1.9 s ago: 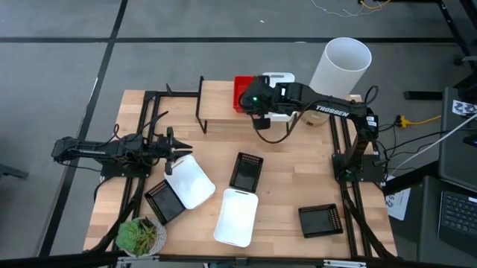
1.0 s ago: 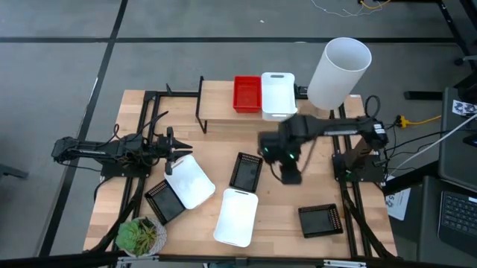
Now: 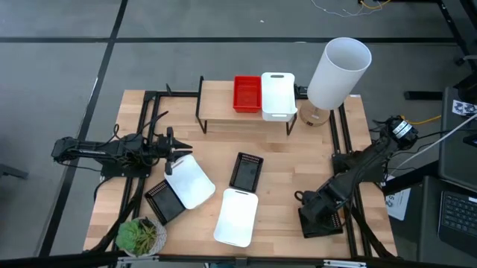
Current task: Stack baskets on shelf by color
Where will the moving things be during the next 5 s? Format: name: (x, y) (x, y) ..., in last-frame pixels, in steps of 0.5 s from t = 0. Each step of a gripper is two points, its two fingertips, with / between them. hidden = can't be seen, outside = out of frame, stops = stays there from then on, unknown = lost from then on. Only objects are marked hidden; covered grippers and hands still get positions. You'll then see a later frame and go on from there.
black slotted basket: (320, 220) (309, 205) (295, 194) (293, 194) (291, 191) (279, 182) (267, 179) (256, 176) (251, 175) (268, 173) (271, 172)
black slotted basket: (246, 172) (246, 172) (246, 172) (246, 172) (246, 172) (244, 171) (237, 169) (229, 166) stops
robot's right gripper: (323, 220)/(325, 215) (298, 203)/(299, 198) (266, 196)/(265, 191) (296, 220)/(295, 215) (313, 214)/(314, 209) (282, 185)/(283, 180) (269, 175)/(270, 170) (256, 182)/(256, 177) (256, 174)/(256, 169) (275, 165)/(276, 161) (271, 174)/(272, 169)

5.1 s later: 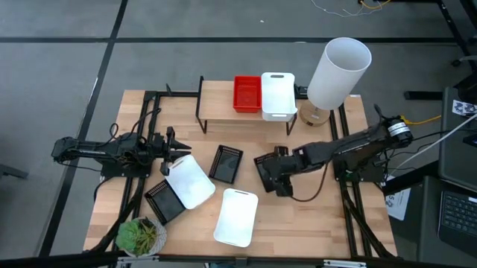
black slotted basket: (271, 172) (271, 172) (270, 172) (270, 171) (271, 171) (265, 165) (221, 121) (199, 94) (211, 92) (217, 92) (217, 95)
robot's right gripper: (272, 179)/(271, 174) (280, 195)/(279, 190) (280, 194)/(279, 189) (281, 190)/(280, 185) (280, 190)/(280, 189) (268, 182)/(268, 182) (205, 138)/(205, 138) (210, 107)/(210, 107) (218, 110)/(218, 110) (217, 110)/(218, 109) (215, 113)/(216, 108)

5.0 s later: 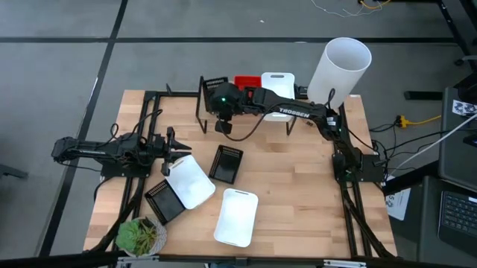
robot's left gripper: (192, 149)/(192, 152) (192, 147)/(192, 150) (188, 129)/(189, 132) (190, 99)/(192, 102) (217, 94)/(219, 97) (209, 101)/(210, 103) (212, 93)/(214, 96) (244, 93)/(246, 96) (242, 98)/(244, 101) (236, 99)/(238, 102) (237, 100)/(238, 103)
robot's right gripper: (215, 113)/(216, 108) (223, 114)/(224, 108) (274, 146)/(274, 140) (294, 150)/(294, 144) (296, 162)/(296, 157) stops

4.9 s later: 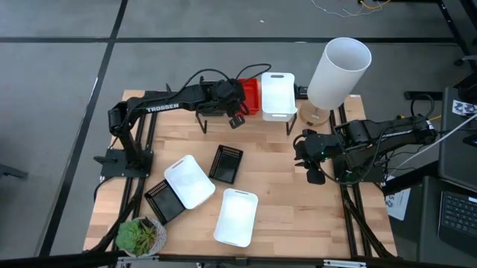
black slotted basket: (226, 165) (226, 165) (226, 165) (226, 165) (226, 165) (227, 163) (227, 162) (227, 162) (230, 161) (234, 159) (238, 158)
robot's left gripper: (237, 102)/(239, 104) (234, 99)/(235, 102) (208, 146)/(209, 148) (217, 170)/(217, 173) (225, 179)/(224, 183) (223, 179)/(222, 184) (225, 175)/(224, 180) (224, 175)/(223, 180) (224, 176)/(224, 180) (227, 178)/(227, 178) (235, 175)/(235, 175)
robot's right gripper: (296, 166)/(296, 161) (296, 166)/(296, 161) (306, 176)/(306, 171) (310, 184)/(309, 179) (310, 184)/(309, 179) (310, 184)/(310, 179) (310, 184)/(310, 179) (304, 180)/(304, 175) (298, 175)/(298, 170) stops

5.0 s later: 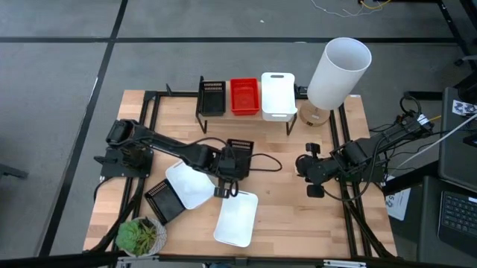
black slotted basket: (238, 158) (235, 144) (231, 128) (222, 104) (214, 90) (208, 83) (198, 78) (205, 82) (212, 89) (210, 92) (213, 98)
robot's left gripper: (235, 175)/(235, 175) (234, 172)/(234, 172) (226, 146)/(226, 146) (218, 122)/(218, 122) (207, 106)/(207, 106) (209, 96)/(209, 96) (190, 102)/(190, 102) (212, 102)/(212, 102) (212, 105)/(212, 105) (210, 107)/(210, 107) (210, 106)/(211, 109)

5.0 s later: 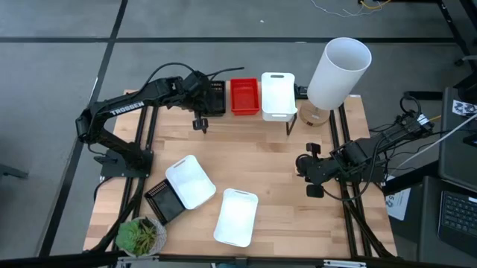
black slotted basket: (166, 202) (166, 202) (166, 202) (166, 202) (166, 202) (166, 202) (166, 202) (166, 202) (171, 197) (182, 184) (193, 170)
white basket: (190, 182) (190, 182) (190, 182) (190, 182) (192, 182) (197, 180) (218, 171) (238, 161) (250, 156) stops
robot's left gripper: (210, 106)/(211, 109) (213, 104)/(214, 108) (206, 104)/(207, 107) (213, 119)/(214, 123) (196, 168)/(197, 171) (223, 179)/(224, 182) (246, 167)/(247, 170) (181, 196)/(183, 199) (177, 207)/(178, 209) (167, 199)/(167, 199) (204, 167)/(204, 167)

